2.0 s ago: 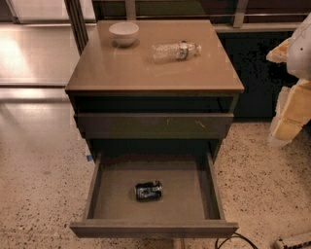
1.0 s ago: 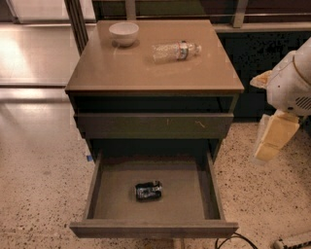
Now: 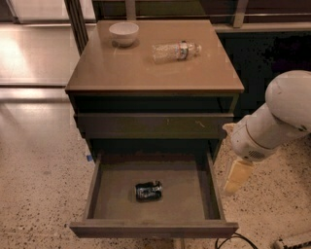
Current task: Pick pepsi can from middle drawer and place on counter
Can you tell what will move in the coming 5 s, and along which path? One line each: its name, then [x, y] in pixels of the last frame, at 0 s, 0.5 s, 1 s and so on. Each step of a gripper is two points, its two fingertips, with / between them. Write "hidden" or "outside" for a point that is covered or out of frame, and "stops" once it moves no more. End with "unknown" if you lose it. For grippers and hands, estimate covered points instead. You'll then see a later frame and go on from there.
gripper: [223, 127]/[228, 194] [217, 128]/[222, 194] [202, 133]/[206, 194] [187, 143]/[195, 198] [179, 153]/[188, 203] [177, 153]/[186, 203] [171, 154]/[182, 201] [164, 158]/[174, 204] [157, 162]/[166, 207] [154, 164]/[162, 208] [151, 166]/[158, 209]

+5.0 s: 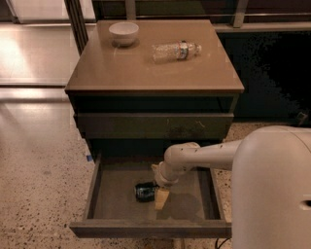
blue Pepsi can: [149, 191] [149, 191] [149, 191] [149, 191] [149, 193] [148, 193] [148, 193] [143, 181] [138, 169] [133, 158] [127, 145]
gripper: [151, 166]/[158, 209] [146, 168]/[154, 210] [141, 171]/[149, 211] [141, 176]/[146, 207] [140, 181]/[144, 201] [140, 181]/[144, 201] [139, 181]/[143, 201] [133, 171]/[139, 191] [127, 160]/[135, 181] [121, 148]/[128, 170] [114, 135]/[122, 157]

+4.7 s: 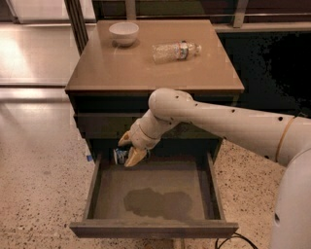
blue Pepsi can: [132, 155] [125, 140] [112, 115] [102, 90] [99, 74] [104, 71] [108, 65] [114, 59] [122, 63] [130, 69] [133, 75]
gripper: [119, 144]/[126, 166] [111, 130]/[120, 152] [97, 105]/[109, 128] [84, 80]/[98, 105] [78, 66]/[95, 91] [86, 60]/[100, 87] [92, 53]/[106, 79] [99, 48]/[112, 73] [107, 51]/[119, 76] [116, 57]/[126, 81] [119, 65]/[129, 88]

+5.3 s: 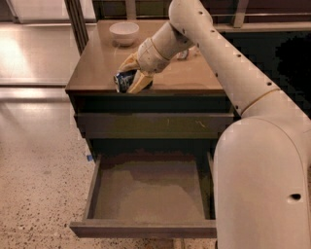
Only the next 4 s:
blue Pepsi can: [133, 80] [131, 72] [125, 63] [128, 63] [133, 69] [135, 75] stops
gripper: [119, 71]/[129, 93] [116, 63]/[127, 86] [109, 54]/[122, 76] [114, 53]/[125, 76] [119, 59]/[129, 81] [121, 65]/[130, 87] [121, 65]/[130, 87] stops

